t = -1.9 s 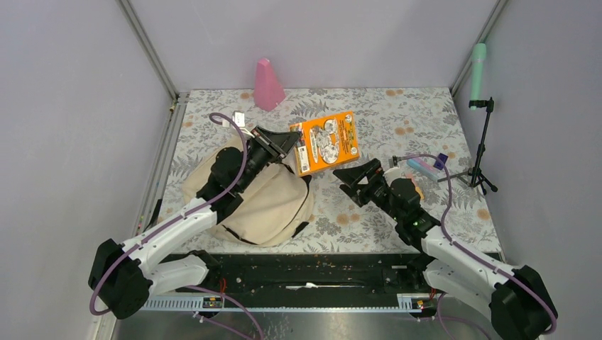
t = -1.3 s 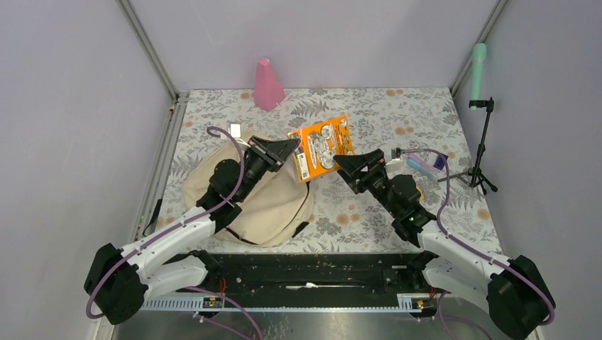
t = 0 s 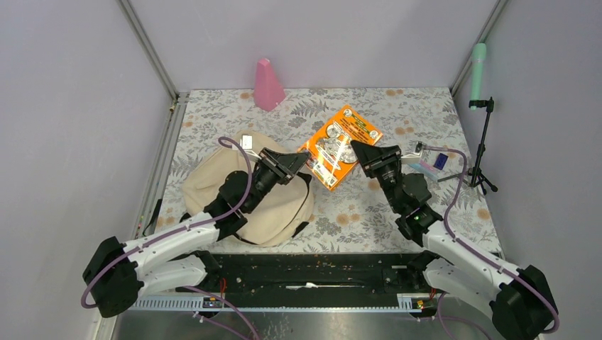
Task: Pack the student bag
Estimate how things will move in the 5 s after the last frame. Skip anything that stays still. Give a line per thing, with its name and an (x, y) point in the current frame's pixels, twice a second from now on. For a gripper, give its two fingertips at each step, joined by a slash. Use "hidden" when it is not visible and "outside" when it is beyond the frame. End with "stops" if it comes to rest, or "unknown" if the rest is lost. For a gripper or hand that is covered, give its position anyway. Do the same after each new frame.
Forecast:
orange book: (340, 147) (366, 160) (380, 170) (385, 177) (381, 181) (349, 196) (319, 200) (293, 201) (283, 196) (275, 191) (282, 182)
robot's left gripper: (309, 155)/(310, 154) (285, 177)/(308, 180) (282, 203)/(308, 214) (280, 200)/(295, 207) (279, 197)/(279, 197) (266, 157)/(267, 158) stops
robot's right gripper: (353, 140)/(354, 143) (373, 149)/(378, 151) (388, 166)/(394, 167) (391, 169)/(396, 170) (389, 169)/(395, 171) (350, 184)/(355, 185) (324, 174)/(328, 173) (295, 186)/(299, 185) (274, 184)/(279, 184) (276, 176)/(280, 176) (288, 167)/(293, 168)

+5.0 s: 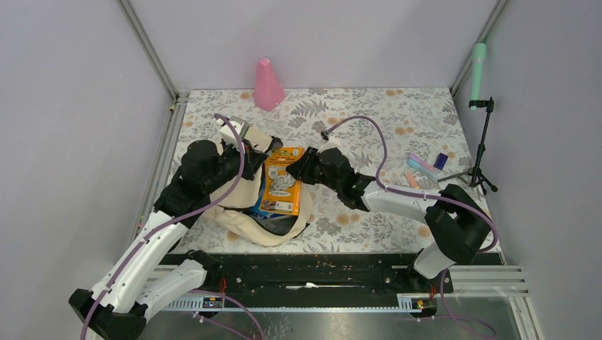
orange book: (282, 181) (271, 187) (266, 189) (263, 190) (265, 191) (265, 191) (265, 191) hidden hidden hidden hidden
beige backpack: (250, 192) (250, 192) (250, 192) (250, 192) (250, 192) (250, 192) (252, 191) (268, 191) (278, 193) stops
blue book: (273, 198) (275, 199) (275, 200) (276, 200) (276, 200) (276, 200) (278, 198) (289, 193) hidden hidden hidden
robot's left gripper: (267, 154)/(268, 154) (269, 155)/(269, 155) (270, 154)/(270, 154) (269, 154)/(270, 154) (269, 154)/(270, 155) (270, 154)/(271, 154) (272, 156)/(272, 156) (314, 186)/(314, 187) (312, 176)/(332, 190) (242, 186)/(267, 182) (220, 217)/(243, 203)
robot's right gripper: (288, 167)/(292, 168) (270, 173)/(275, 174) (258, 173)/(264, 173) (259, 176)/(279, 172) (286, 178)/(306, 172) (298, 202)/(312, 199) (305, 198)/(305, 198) (329, 182)/(329, 182) (343, 180)/(369, 179) (330, 186)/(352, 176) (279, 223)/(291, 210)

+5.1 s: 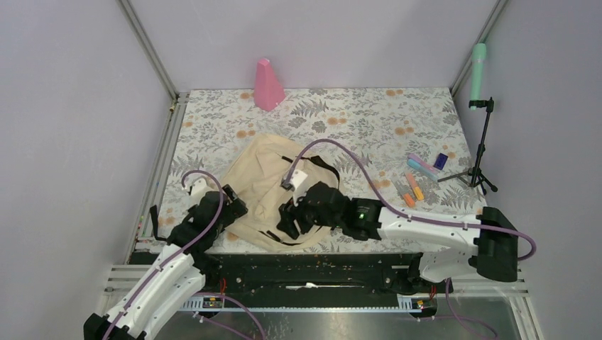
robot's left gripper: (220, 217)/(242, 203) (228, 214)/(237, 207) (230, 211)/(234, 208) (232, 209)/(233, 209) (232, 208)/(232, 208) (238, 207)/(238, 206) (240, 206)/(240, 206) (233, 205)/(234, 205) stops
robot's right gripper: (277, 226)/(288, 213) (261, 236)/(269, 225) (267, 238)/(276, 228) (270, 235)/(271, 233) (271, 230)/(271, 230) (278, 223)/(278, 223) (285, 221)/(285, 221) (291, 220)/(302, 217) (282, 224)/(293, 221) (288, 220)/(292, 219) (294, 219)/(294, 219)

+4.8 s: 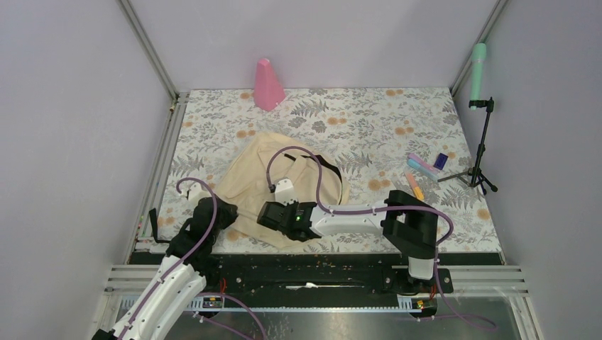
robot's left gripper: (234, 207)/(234, 206) (234, 204)/(234, 204) (230, 198)/(230, 198) (226, 196)/(226, 196) (222, 193)/(223, 193) (238, 179)/(257, 177) (299, 198)/(318, 215) (306, 205)/(324, 221) (313, 213)/(313, 213) (310, 215)/(311, 216) (301, 220)/(302, 220)
robot's right gripper: (291, 219)/(291, 219) (303, 215)/(303, 215) (315, 210)/(315, 210) (326, 207)/(326, 207) (340, 200)/(340, 200) (336, 195)/(336, 195) (336, 194)/(336, 194) (337, 194)/(337, 194) (345, 189)/(345, 189) (353, 178)/(353, 178) (346, 170)/(346, 170)

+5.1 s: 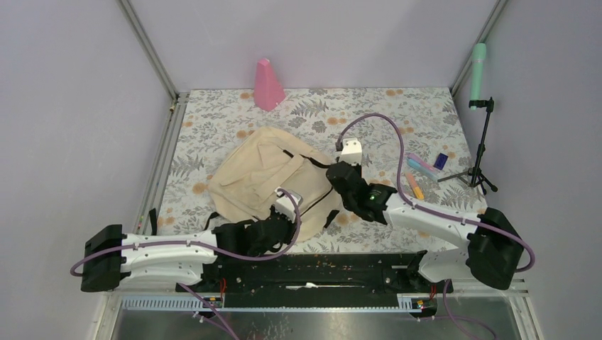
robot's left gripper: (299, 221)/(300, 221) (290, 226)/(291, 226) (290, 207)/(313, 221) (316, 188)/(338, 201) (325, 194)/(328, 196) (321, 209)/(322, 209) (314, 220)/(315, 221) (312, 228)/(313, 229) (310, 233)/(311, 234) stops
robot's right gripper: (344, 169)/(344, 169) (340, 161)/(340, 161) (334, 163)/(334, 163) (338, 169)/(338, 169) (339, 169)/(339, 169) (340, 172)/(340, 172) (334, 178)/(334, 178) (328, 181)/(328, 181) (322, 174)/(322, 174) (326, 169)/(326, 169) (326, 163)/(326, 163)

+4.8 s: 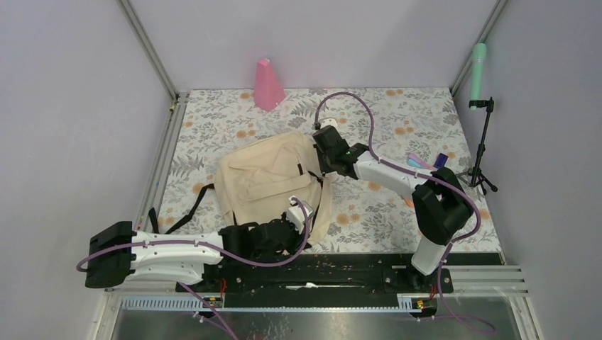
robot's left gripper: (309, 236)/(309, 237) (309, 237)/(310, 237) (303, 232)/(321, 249) (277, 197)/(301, 205) (260, 185)/(285, 186) (288, 165)/(306, 164) (293, 165)/(308, 164) (297, 168)/(300, 168) (293, 170)/(294, 170) (290, 167)/(291, 167) (283, 166)/(284, 166)
robot's right gripper: (327, 163)/(327, 163) (322, 161)/(322, 161) (318, 148)/(337, 143) (323, 161)/(346, 159) (318, 209)/(337, 210) (319, 199)/(338, 201) (321, 206)/(339, 208) (322, 204)/(342, 205) (310, 177)/(329, 175) (304, 180)/(315, 180) (305, 179)/(305, 179)

